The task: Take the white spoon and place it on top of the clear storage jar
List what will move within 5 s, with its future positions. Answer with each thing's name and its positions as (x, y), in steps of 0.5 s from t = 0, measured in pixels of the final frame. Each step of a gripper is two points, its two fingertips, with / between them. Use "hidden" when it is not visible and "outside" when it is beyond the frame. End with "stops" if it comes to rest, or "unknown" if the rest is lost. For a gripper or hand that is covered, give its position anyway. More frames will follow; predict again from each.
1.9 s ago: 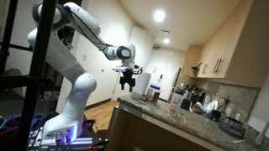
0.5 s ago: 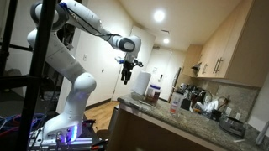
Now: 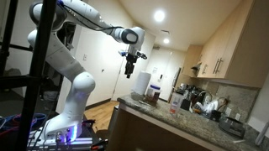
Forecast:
gripper: (129, 78)/(126, 75) (125, 89)/(124, 86) (132, 96)/(134, 93) (139, 98)/(143, 95) (143, 101)/(147, 97) (142, 102)/(146, 99) (143, 104)/(147, 101) (143, 105)/(147, 101) (143, 104)/(147, 101) (141, 104)/(145, 102) (144, 104)/(148, 101)

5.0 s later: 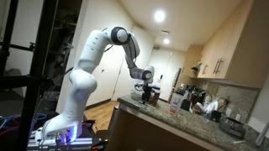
white spoon: (147, 104) (147, 104) (147, 104) (147, 104) (148, 104) (149, 102) (148, 88) (149, 83) (151, 78) (154, 75) (157, 77)
gripper: (144, 104)/(148, 101) (146, 103)/(150, 100) (145, 106)/(148, 104) (146, 105)/(148, 104) (148, 105)/(148, 105) (149, 103)/(149, 103) (148, 87)/(148, 87) (149, 79)/(149, 78) (151, 70)/(151, 70) (154, 76)/(154, 75) (158, 76)/(158, 76)

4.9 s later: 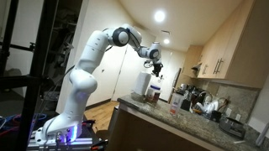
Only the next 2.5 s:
white spoon: (157, 76) (156, 79) (157, 82) (158, 85) stops
gripper: (158, 76)/(158, 76) (157, 78)/(157, 78) (157, 82)/(157, 82) (159, 86)/(159, 85) (159, 84)/(159, 84) (157, 86)/(157, 86)

